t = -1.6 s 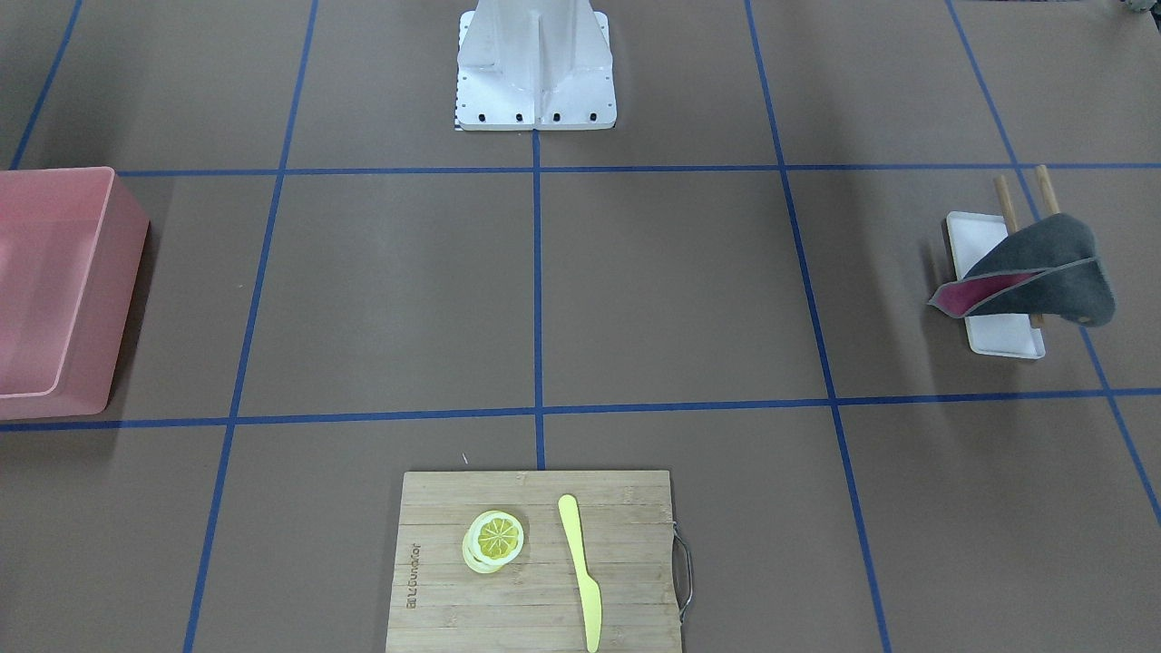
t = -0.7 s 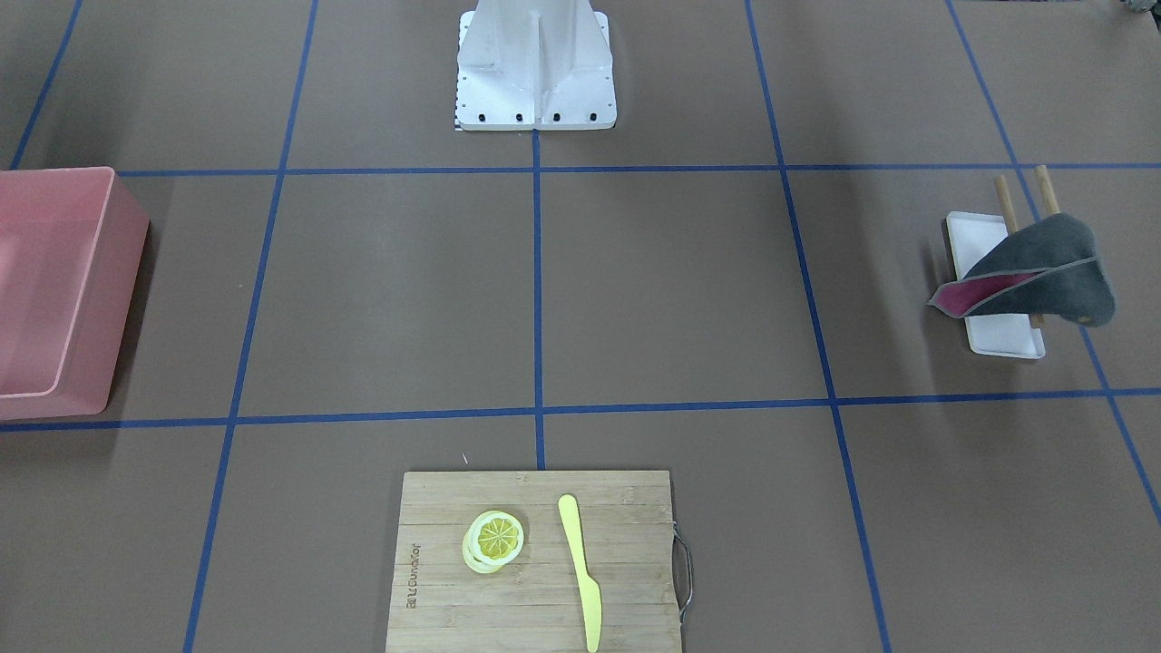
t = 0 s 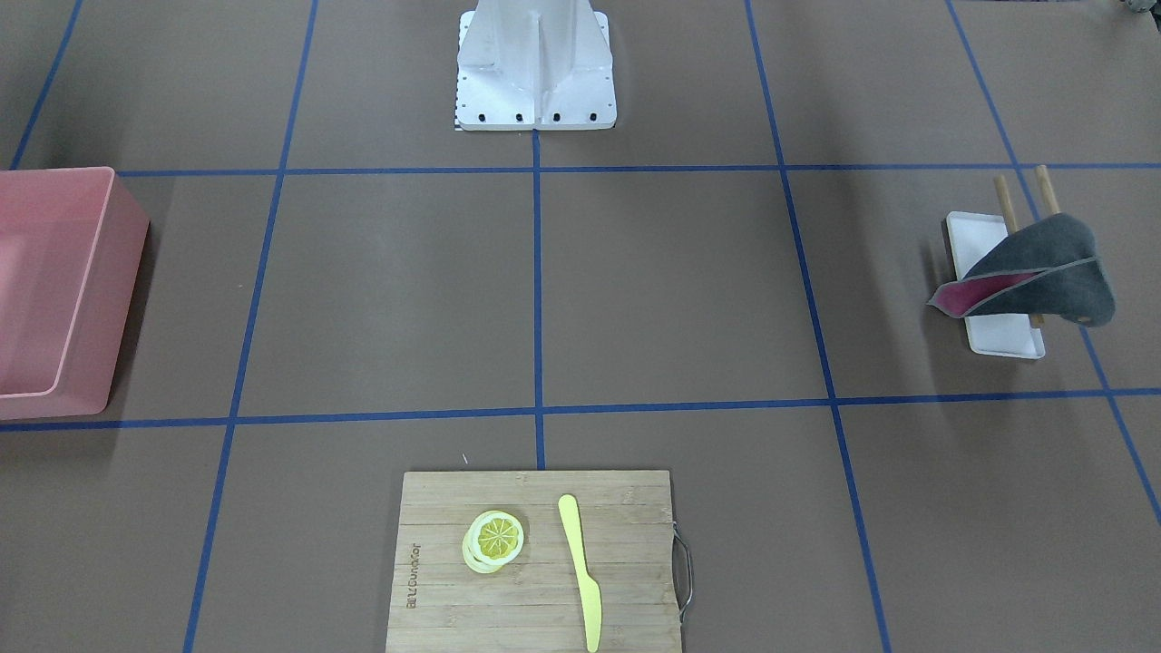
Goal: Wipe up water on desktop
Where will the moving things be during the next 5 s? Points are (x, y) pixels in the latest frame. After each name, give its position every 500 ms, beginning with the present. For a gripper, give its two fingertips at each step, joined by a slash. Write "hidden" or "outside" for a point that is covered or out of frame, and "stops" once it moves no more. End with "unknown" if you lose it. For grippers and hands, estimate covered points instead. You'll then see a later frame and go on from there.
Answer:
robot's left gripper: outside outside outside (1148, 254)/(1102, 246) (1107, 259)/(1071, 253) (1100, 287)/(1073, 284) (1100, 289)/(1074, 286) (1096, 285)/(1075, 281) (1084, 277)/(1083, 277) (1080, 274)/(1080, 273) (1088, 269)/(1088, 269)

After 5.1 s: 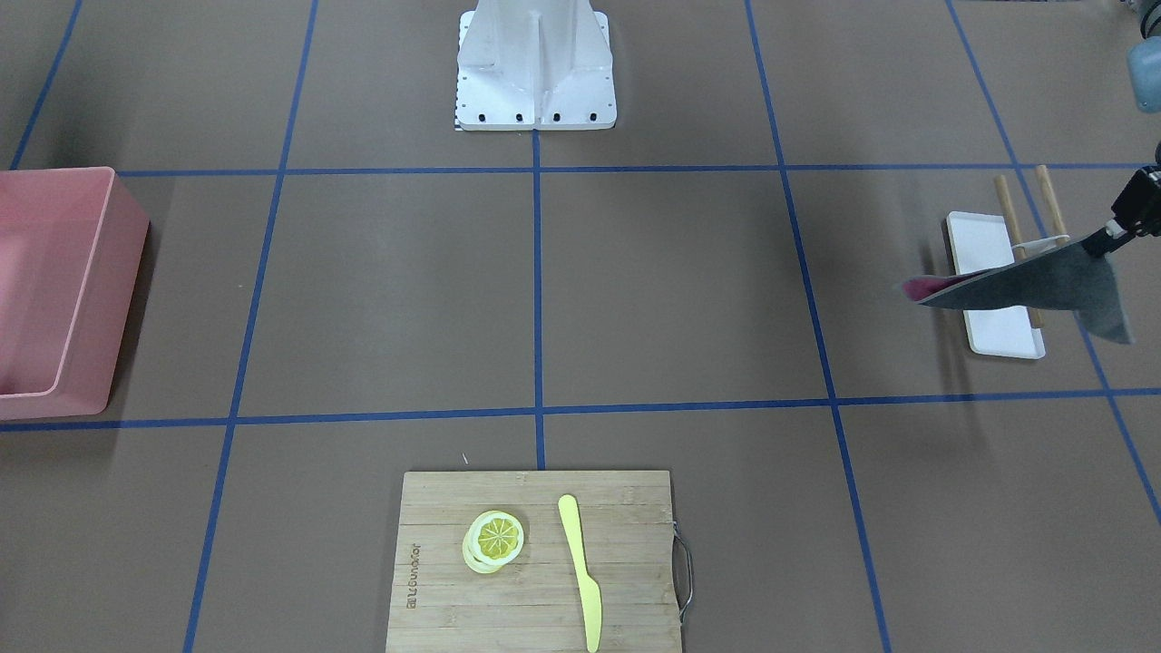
grey and pink cloth: (1038, 285) (1001, 279) (965, 274) (869, 274) (773, 274) (670, 266) (621, 241) (588, 217) (591, 214) (591, 220) (587, 238)
robot's left gripper: (1088, 261)/(1087, 261) (1081, 247)/(1081, 247) (1039, 245)/(1039, 245) (939, 242)/(939, 242) (813, 243)/(813, 243) (690, 233)/(689, 233) (625, 204)/(624, 204) (589, 173)/(588, 173) (585, 168)/(584, 168) (581, 171)/(580, 171) (590, 203)/(589, 203)
robot's right gripper: outside outside outside (96, 226)/(17, 278) (310, 229)/(239, 288) (426, 214)/(361, 272) (492, 197)/(432, 250) (503, 210)/(444, 256) (508, 209)/(452, 249) (521, 195)/(469, 233) (520, 156)/(466, 195)

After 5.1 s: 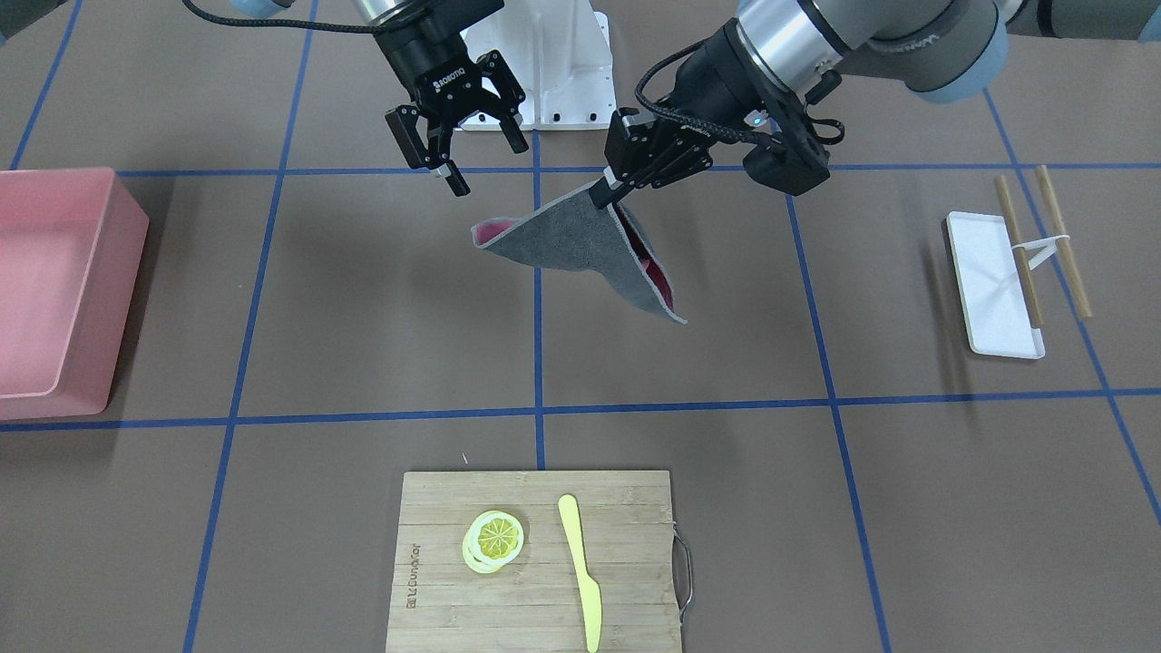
grey and pink cloth: (586, 243) (587, 220) (583, 204) (575, 193) (569, 185) (567, 185) (537, 206) (486, 242) (435, 278) (405, 291) (375, 301)
robot's left gripper: (589, 202)/(589, 202) (582, 178)/(581, 178) (577, 165)/(577, 165) (566, 145)/(566, 145) (565, 135)/(564, 135) (567, 137)/(566, 137) (611, 169)/(589, 159) (784, 220)/(729, 194) (997, 275)/(942, 247) outside/(1121, 280) outside
robot's right gripper: (519, 152)/(465, 191) (515, 163)/(462, 201) (513, 175)/(460, 211) (511, 181)/(463, 213) (500, 198)/(479, 212) (490, 201)/(488, 203) (487, 198)/(485, 200) (477, 203)/(476, 204) (426, 240)/(424, 241) (380, 264)/(378, 265) (349, 271)/(346, 272)

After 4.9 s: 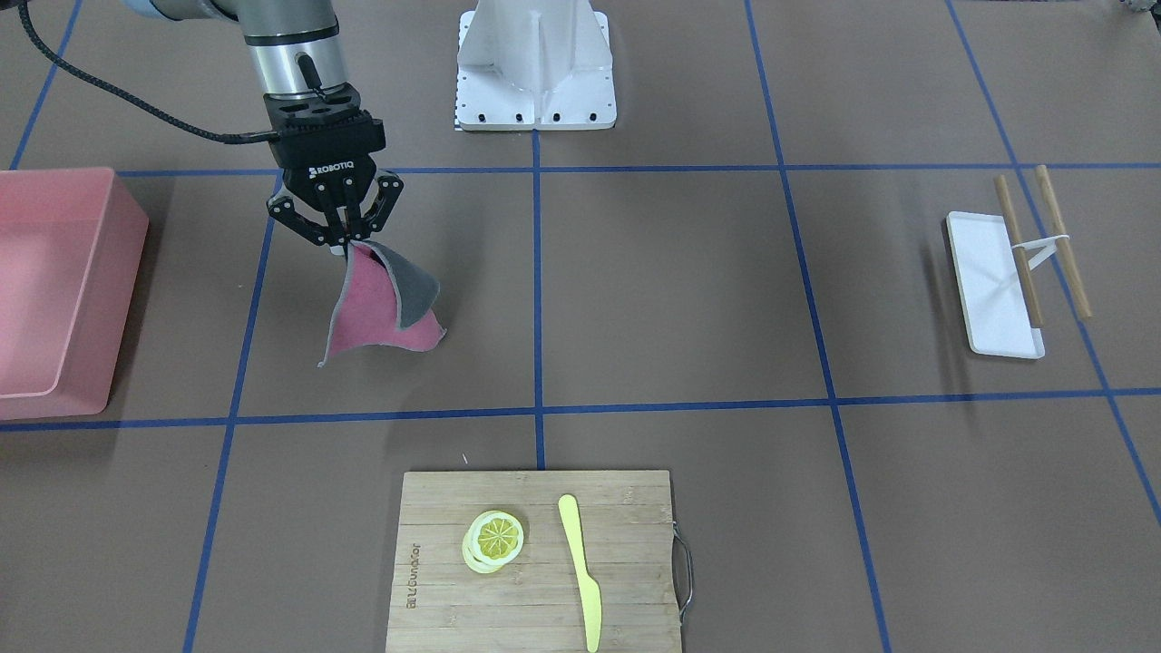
grey and pink cloth: (383, 301) (354, 301) (337, 300) (350, 297) (398, 291) (472, 282) (497, 279) (401, 292) (334, 302) (340, 307) (346, 312)
robot's right gripper: (358, 271)/(355, 272) (307, 264)/(304, 264) (241, 258)/(239, 258) (293, 246)/(291, 246) (464, 255)/(463, 255) (592, 245)/(590, 245) (522, 242)/(520, 242) (383, 273)/(381, 273) (242, 274)/(240, 274) (222, 280)/(220, 279) (391, 278)/(389, 278)

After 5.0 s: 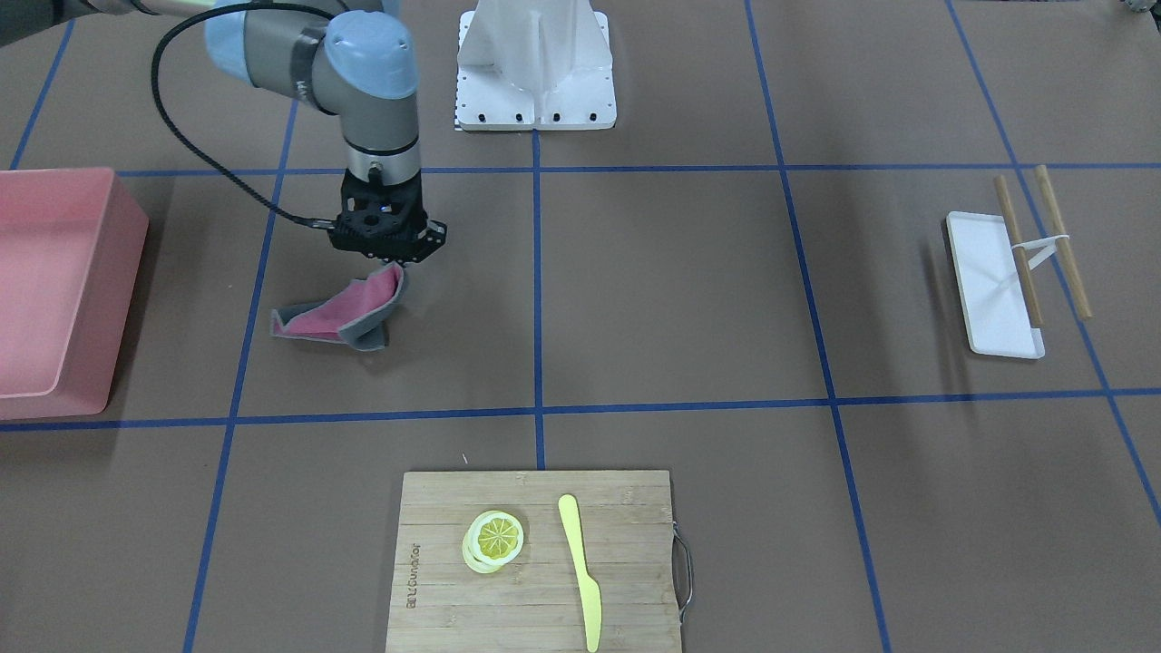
grey and pink cloth: (346, 312) (457, 288) (444, 287) (409, 290) (352, 290) (290, 290) (201, 276) (92, 252) (22, 254) (6, 280) (9, 314)
robot's right gripper: (391, 278)/(389, 278) (488, 238)/(486, 238) (471, 246)/(470, 246) (367, 261)/(366, 261) (254, 266)/(252, 265) (227, 259)/(224, 259) (185, 211)/(183, 211) (17, 176)/(14, 176) outside outside outside

